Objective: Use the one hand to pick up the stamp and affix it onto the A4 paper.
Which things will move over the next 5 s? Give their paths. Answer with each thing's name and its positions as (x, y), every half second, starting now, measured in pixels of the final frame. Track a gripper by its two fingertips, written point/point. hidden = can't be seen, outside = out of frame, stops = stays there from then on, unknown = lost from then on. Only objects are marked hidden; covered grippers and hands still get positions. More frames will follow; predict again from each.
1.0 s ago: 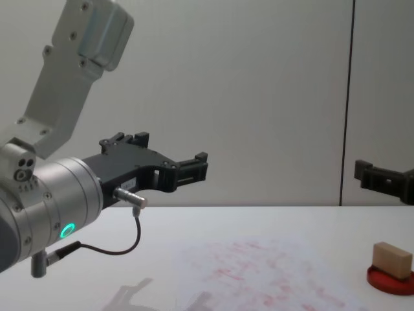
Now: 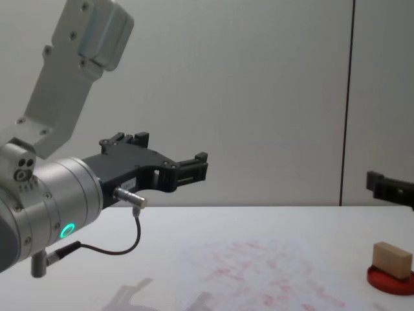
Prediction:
wooden block stamp: (392, 261) (392, 261) (392, 261) (392, 261) (392, 261) (386, 255) (368, 249) (337, 258) (306, 266) (301, 282) (302, 286)
right gripper: (371, 180)/(413, 172) (387, 212)/(413, 203) (386, 237)/(413, 227) (374, 253)/(413, 243) (373, 259)/(403, 252) (375, 254)/(390, 249) (358, 248)/(374, 243) (327, 257)/(343, 252) (296, 266)/(313, 261) (291, 280)/(308, 275) (292, 285)/(309, 280)

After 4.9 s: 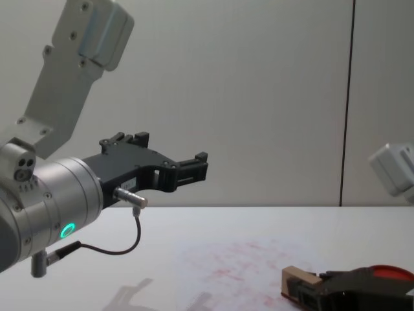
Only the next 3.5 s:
wooden block stamp: (302, 286) (303, 286) (328, 237) (361, 221) (384, 236) (394, 255) (398, 263) (398, 263)
right gripper: (292, 285)/(309, 280) (293, 285)/(310, 280) (319, 235)/(336, 231) (351, 218)/(368, 215) (374, 234)/(390, 231) (384, 253)/(400, 249) (381, 264)/(408, 257) (371, 260)/(409, 251)

